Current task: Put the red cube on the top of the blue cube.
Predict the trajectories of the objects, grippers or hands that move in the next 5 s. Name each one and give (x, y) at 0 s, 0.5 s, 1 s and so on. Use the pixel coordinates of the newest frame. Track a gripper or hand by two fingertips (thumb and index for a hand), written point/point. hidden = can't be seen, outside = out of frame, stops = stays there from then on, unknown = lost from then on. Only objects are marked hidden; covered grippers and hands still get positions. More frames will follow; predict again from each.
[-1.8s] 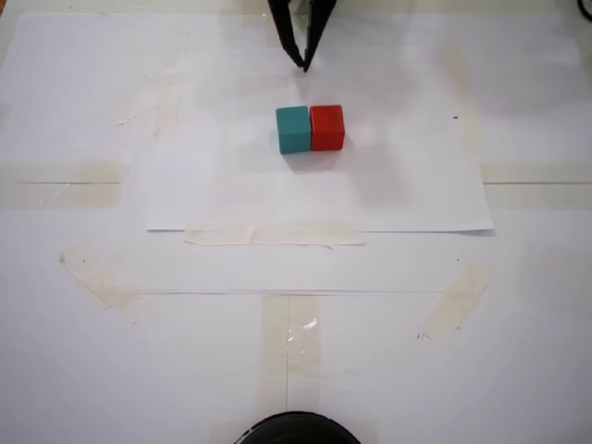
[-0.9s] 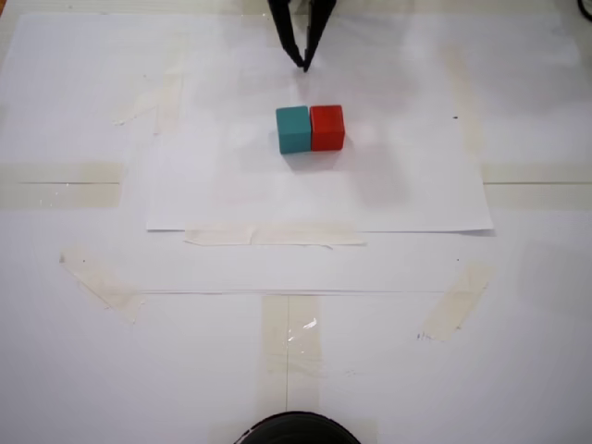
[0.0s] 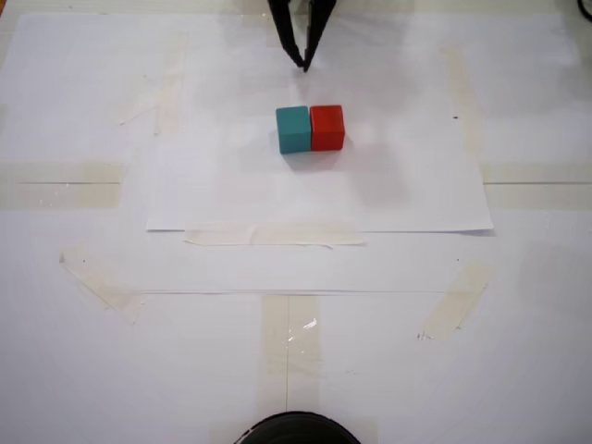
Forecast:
black robot gripper: (301, 66)/(306, 71) (301, 66)/(306, 71) (301, 66)/(306, 71) (301, 66)/(306, 71) (298, 62)/(304, 68) outside (347, 26)/(346, 23) (346, 43)/(346, 40) (346, 64)/(347, 61) (337, 85)/(337, 79) (331, 107)/(327, 93)

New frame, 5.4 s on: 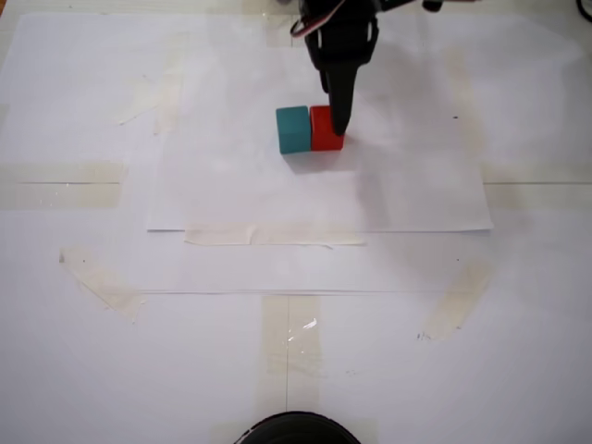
red cube: (327, 128) (327, 128) (327, 128) (327, 122) (326, 116) (347, 104) (348, 99) (315, 99) (303, 101) (297, 104) (292, 106)
black robot gripper: (339, 133)/(327, 92) (332, 152)/(325, 105) (330, 156)/(324, 111) (327, 149)/(323, 112) (325, 140)/(323, 112) (347, 129)/(344, 98) (347, 127)/(345, 95) (314, 128)/(314, 95) (302, 130)/(303, 98) (296, 133)/(297, 100) (292, 138)/(292, 103)

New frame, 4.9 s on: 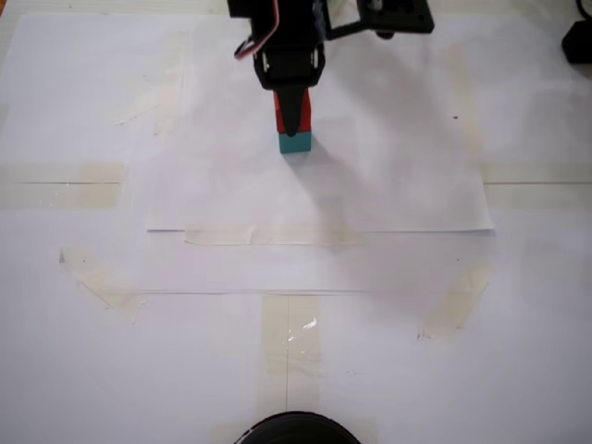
red cube: (292, 106) (292, 106) (292, 106) (292, 106) (292, 106) (292, 106) (292, 106) (353, 109) (393, 111) stops
teal-blue cube: (294, 130) (294, 130) (294, 130) (294, 130) (294, 130) (294, 130) (294, 130) (274, 153) (249, 184) (231, 209) (220, 224)
black robot gripper: (291, 135)/(292, 103) (293, 151)/(292, 105) (290, 164)/(289, 101) (298, 124)/(297, 75) (308, 70)/(310, 44) (318, 17)/(322, 13) (334, 12)/(338, 12) (342, 11)/(346, 12) (345, 12)/(349, 14) (347, 14)/(352, 16) (361, 16)/(366, 19)
human hand: outside outside outside outside outside outside (228, 41)/(209, 74) (265, 46)/(263, 93) outside outside outside

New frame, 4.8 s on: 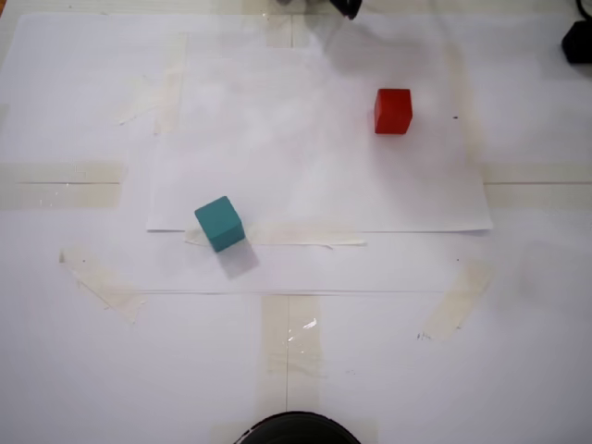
red cube: (393, 111) (393, 111) (393, 111) (393, 111) (393, 111) (393, 111) (393, 111) (393, 111) (391, 111) (388, 112) (371, 97)
black robot gripper: (349, 15)/(353, 18) (381, 18)/(385, 21) (406, 28)/(411, 32) (412, 58)/(419, 62) (391, 83)/(425, 81) (375, 98)/(426, 92) (370, 109)/(422, 104) (365, 121)/(419, 116) (364, 126)/(413, 121) (365, 127)/(405, 122) (349, 114)/(389, 107)

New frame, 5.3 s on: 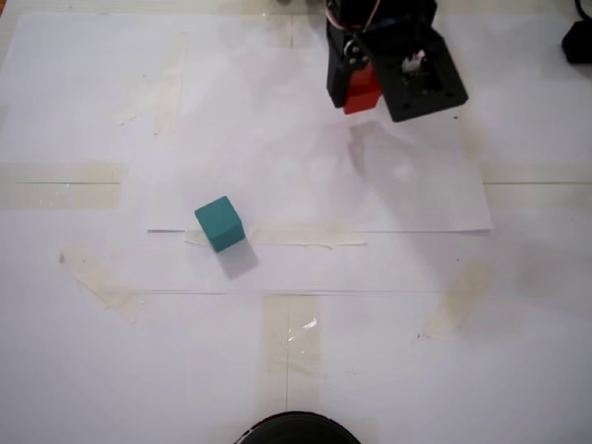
red cube: (362, 89) (339, 77) (310, 80) (289, 102) (265, 122) (249, 130) (245, 137) (246, 136) (252, 134) (259, 133) (313, 117)
teal-blue cube: (220, 224) (220, 224) (220, 224) (220, 224) (220, 224) (220, 224) (220, 224) (242, 221) (297, 215) (352, 208) (363, 207)
black robot gripper: (339, 106)/(379, 98) (315, 96)/(358, 90) (285, 102)/(330, 95) (265, 124)/(309, 116) (243, 143)/(286, 135) (228, 152)/(270, 143) (226, 160)/(267, 149) (226, 158)/(268, 147) (232, 157)/(274, 145) (237, 155)/(280, 144) (288, 143)/(334, 125)

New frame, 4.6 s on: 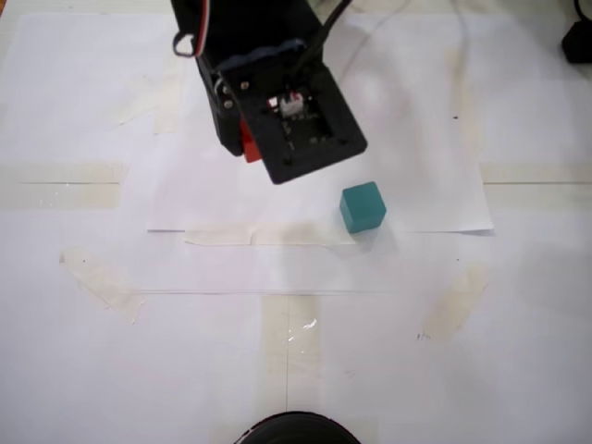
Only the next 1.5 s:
red cube: (260, 132) (327, 114) (380, 108) (378, 144)
black robot gripper: (239, 154)/(281, 143) (300, 140)/(348, 120) (350, 137)/(400, 111) (351, 168)/(399, 146)

